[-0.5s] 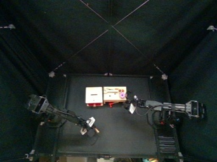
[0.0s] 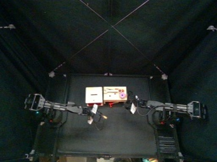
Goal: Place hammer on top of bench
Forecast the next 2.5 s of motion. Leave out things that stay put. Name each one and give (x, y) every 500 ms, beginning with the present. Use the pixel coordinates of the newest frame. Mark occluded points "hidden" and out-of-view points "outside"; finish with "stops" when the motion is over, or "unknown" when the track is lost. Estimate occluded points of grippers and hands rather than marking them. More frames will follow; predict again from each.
wooden toy hammer: (102, 116) (112, 102) (118, 94) (119, 96) stops
robot's left gripper: (102, 115) (110, 100) (117, 94) (117, 94) (118, 93) (114, 93)

